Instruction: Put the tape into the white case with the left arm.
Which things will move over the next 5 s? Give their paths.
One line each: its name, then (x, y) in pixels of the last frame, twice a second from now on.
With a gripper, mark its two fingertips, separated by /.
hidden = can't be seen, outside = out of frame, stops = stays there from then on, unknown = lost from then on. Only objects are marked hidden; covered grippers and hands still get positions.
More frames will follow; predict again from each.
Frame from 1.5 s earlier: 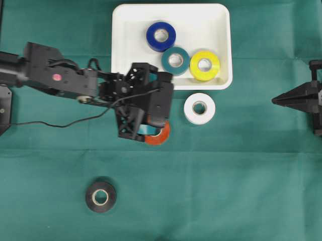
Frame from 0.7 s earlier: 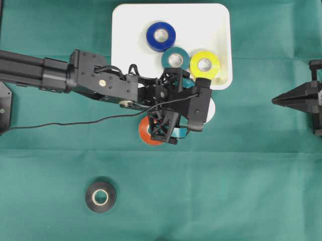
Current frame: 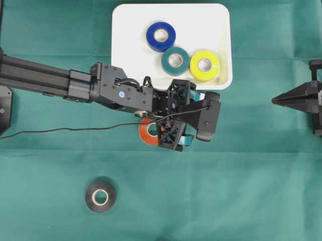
white tape roll: (199, 108) (199, 108) (199, 108) (199, 108) hidden hidden hidden hidden (141, 67) stops
robot's left gripper: (201, 110)/(195, 138) (203, 110)/(197, 136) (202, 118)/(200, 127) (202, 117)/(200, 126) (201, 99)/(199, 110) (176, 86)/(174, 96) (143, 79)/(142, 89) (144, 71)/(143, 81) (145, 66)/(144, 76) (144, 57)/(143, 87) (134, 58)/(132, 90)

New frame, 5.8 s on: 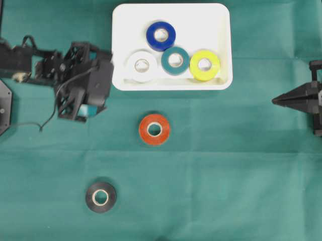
black tape roll: (101, 197) (101, 197) (101, 197) (101, 197) (101, 197) (101, 197) hidden hidden hidden (95, 200) (122, 150)
robot's left gripper: (113, 76)/(107, 108) (91, 108)/(78, 139) (81, 115)/(67, 145) (95, 143)/(78, 171) (110, 167)/(91, 194) (118, 175)/(99, 201) (121, 176)/(102, 200) (119, 182)/(108, 197) (116, 187)/(111, 193) (108, 187)/(103, 194) (130, 143)/(127, 151)

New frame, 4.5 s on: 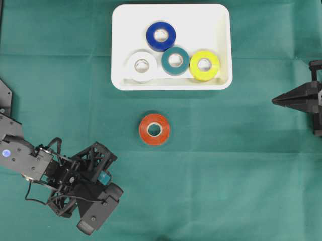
black tape roll: (94, 202) (121, 152) (145, 109) (167, 72) (182, 50) (192, 38) (192, 36) stops
robot's left gripper: (108, 188)/(103, 195) (129, 147)/(125, 155) (154, 89)/(153, 97) (174, 47)/(174, 55) (190, 27)/(190, 35) (190, 15)/(192, 46) (184, 22)/(185, 51) (161, 38)/(162, 70) (124, 52)/(124, 83) (102, 63)/(100, 95) (99, 94)/(91, 125)

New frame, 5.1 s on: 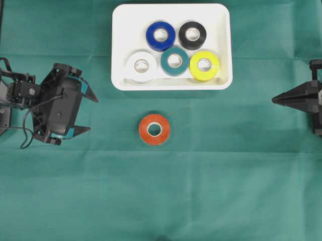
red tape roll: (154, 130) (154, 130) (154, 130) (154, 130) (154, 130) (154, 130) (154, 131) (151, 133) (146, 127) (141, 100) (138, 68)
robot's left gripper: (98, 99)/(89, 130) (100, 104)/(90, 135) (124, 122)/(112, 151) (146, 130)/(133, 158) (155, 133)/(143, 160) (156, 134)/(144, 160) (156, 134)/(146, 158) (153, 141)/(150, 149) (145, 142)/(142, 150) (142, 114)/(139, 123) (139, 72)/(138, 81)

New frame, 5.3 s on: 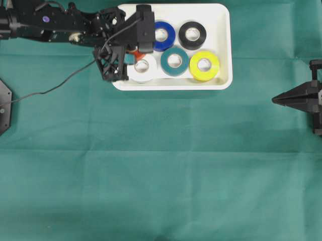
red tape roll: (136, 44) (132, 33) (133, 34) (137, 37) stops
robot's left gripper: (137, 50)/(137, 58) (135, 37)/(136, 45) (134, 28)/(138, 53) (128, 36)/(130, 64) (124, 82)/(119, 111) (121, 91)/(114, 120) (99, 88)/(95, 118) (83, 83)/(79, 115) (63, 79)/(59, 112) (48, 77)/(44, 110) (42, 77)/(38, 110)

